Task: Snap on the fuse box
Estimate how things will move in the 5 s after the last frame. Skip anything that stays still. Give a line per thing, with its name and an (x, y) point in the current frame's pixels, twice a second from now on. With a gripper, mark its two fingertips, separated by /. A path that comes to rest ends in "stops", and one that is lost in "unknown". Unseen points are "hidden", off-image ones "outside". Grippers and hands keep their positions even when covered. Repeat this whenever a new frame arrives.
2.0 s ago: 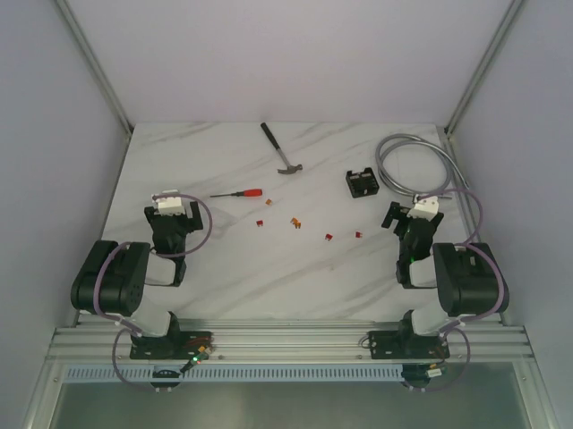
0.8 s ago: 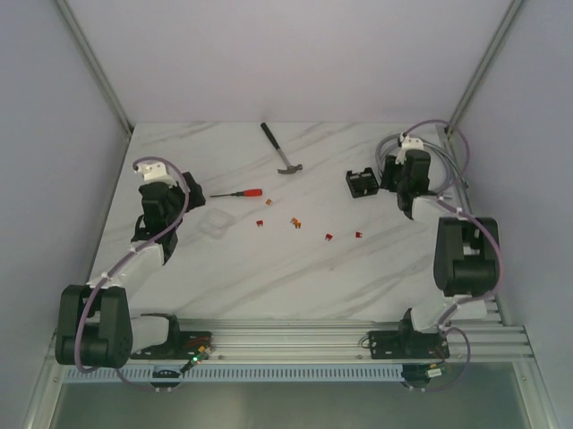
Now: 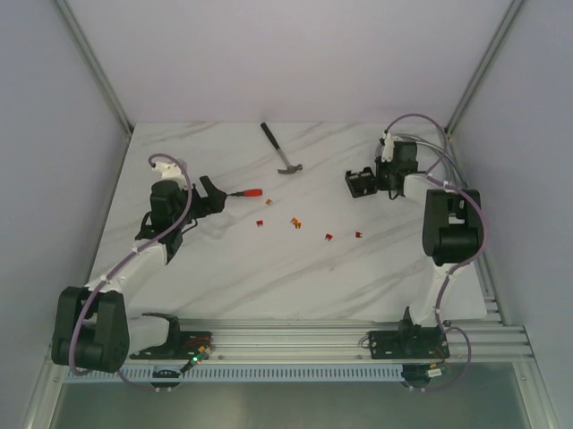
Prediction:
black fuse box: (361, 183) (342, 194) (305, 225) (293, 254) (298, 256) (303, 258) stops
robot's left gripper: (200, 199)/(225, 194) (215, 201)/(238, 197) (230, 216)/(252, 213) (253, 242)/(275, 241) (269, 245)/(292, 247) (281, 258)/(305, 261) (285, 260)/(308, 263) (264, 250)/(288, 250) stops
robot's right gripper: (375, 183)/(377, 183) (361, 190)/(361, 190) (318, 225)/(319, 225) (305, 248)/(307, 246) (314, 236)/(324, 230) (333, 239)/(355, 237) (355, 228)/(376, 228) (344, 222)/(361, 219) (342, 231)/(359, 228) (341, 239)/(356, 236) (347, 239)/(359, 237)

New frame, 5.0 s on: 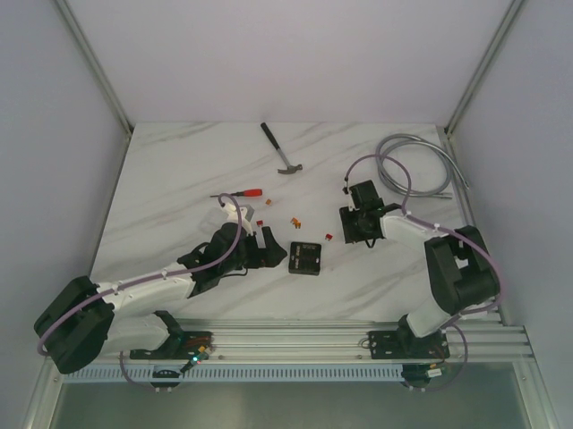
red blade fuse: hidden hidden (355, 240) (350, 240) hidden (313, 223) hidden hidden (291, 216) (295, 227) (300, 233)
robot's left gripper: (262, 252)/(286, 252) (262, 254)/(286, 254) (263, 255)/(287, 255) (266, 254)/(290, 253) (285, 236)/(303, 237) (303, 225)/(314, 226) (304, 221)/(310, 221) (306, 221)/(306, 221) (291, 216)/(291, 216) (296, 230)/(296, 230) (300, 234)/(300, 234)
robot's right gripper: (347, 239)/(359, 237) (349, 238)/(358, 236) (350, 237)/(356, 236) (348, 238)/(353, 237) (330, 221)/(336, 221) (311, 215)/(316, 216) (305, 215)/(310, 216) (303, 215)/(311, 217) (310, 212)/(318, 208) (304, 225)/(308, 216) (304, 233)/(305, 224)

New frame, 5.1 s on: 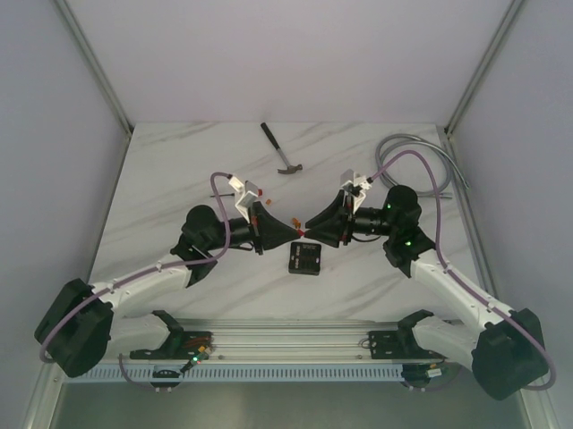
robot's left gripper: (300, 234)/(300, 234) (304, 233)/(304, 233) (305, 235)/(305, 235) (282, 230)/(291, 232) (285, 253)/(295, 253) (292, 265)/(305, 265) (261, 247)/(284, 244) (235, 252)/(259, 244) stops
robot's right gripper: (304, 234)/(305, 225) (304, 233)/(304, 230) (305, 235)/(305, 234) (306, 230)/(307, 230) (319, 241)/(321, 241) (314, 247)/(315, 246) (309, 250)/(310, 249) stops

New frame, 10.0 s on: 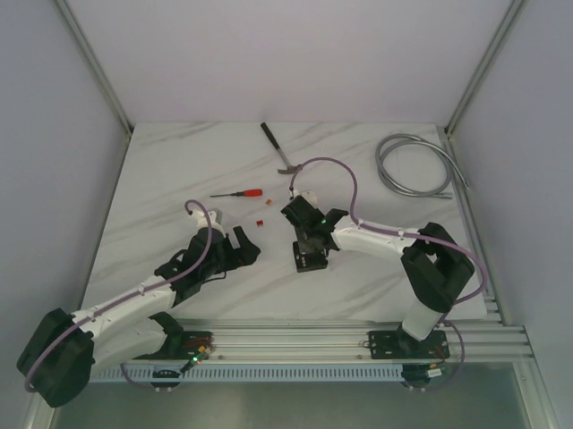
robot's left gripper: (234, 255)/(258, 249) (233, 254)/(257, 249) (232, 252)/(256, 246) (231, 251)/(255, 245) (231, 251)/(255, 245) (231, 251)/(256, 245) (231, 251)/(256, 245) (232, 251)/(256, 245) (232, 251)/(256, 245) (234, 251)/(258, 245) (252, 241)/(274, 237)
robot's right gripper: (309, 250)/(310, 249) (310, 250)/(310, 249) (307, 249)/(308, 249) (305, 257)/(311, 255) (322, 238)/(334, 237) (324, 233)/(337, 233) (326, 234)/(338, 235) (327, 236)/(337, 235) (327, 235)/(335, 235) (328, 236)/(334, 235) (322, 229)/(328, 228)

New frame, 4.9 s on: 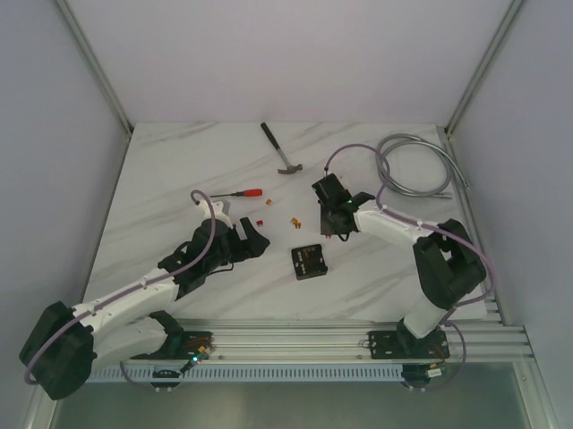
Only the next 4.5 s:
red blade fuse: (328, 235) hidden hidden hidden hidden (287, 221) (293, 234) (296, 245) stops
robot's left gripper: (245, 245)/(268, 241) (277, 234)/(293, 233) (288, 226)/(297, 226) (289, 225)/(293, 224) (291, 227)/(291, 227) (287, 224)/(287, 224) (293, 237)/(293, 237) (296, 246)/(296, 246) stops
robot's right gripper: (325, 232)/(331, 231) (306, 219)/(312, 219) (295, 218)/(301, 219) (292, 220)/(297, 221) (289, 223)/(295, 223) (295, 219)/(303, 218) (299, 230)/(304, 221) (298, 243)/(300, 234) (299, 248)/(299, 242) (299, 248)/(299, 246)

